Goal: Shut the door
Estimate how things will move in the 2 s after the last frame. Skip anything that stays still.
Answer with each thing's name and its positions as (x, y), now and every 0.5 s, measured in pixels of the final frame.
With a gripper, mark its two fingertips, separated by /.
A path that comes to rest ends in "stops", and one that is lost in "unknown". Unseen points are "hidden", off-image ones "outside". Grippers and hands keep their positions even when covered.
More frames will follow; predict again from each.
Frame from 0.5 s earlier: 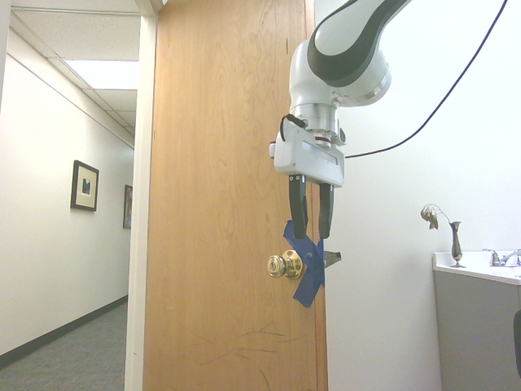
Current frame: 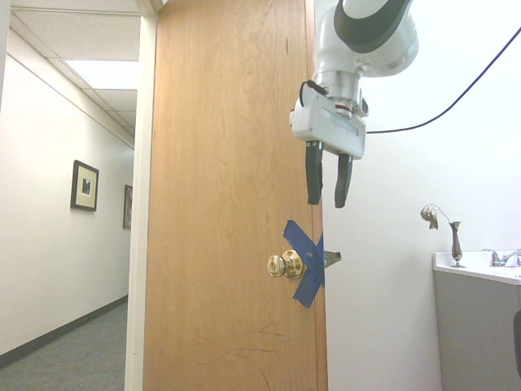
wooden door with brass knob: (234, 200) (234, 200) (234, 200) (214, 200) (133, 200)
robot gripper: (313, 203)/(339, 206) (359, 200)/(388, 205) (381, 203)/(411, 209) (287, 228)/(321, 235) (155, 248)/(203, 254)

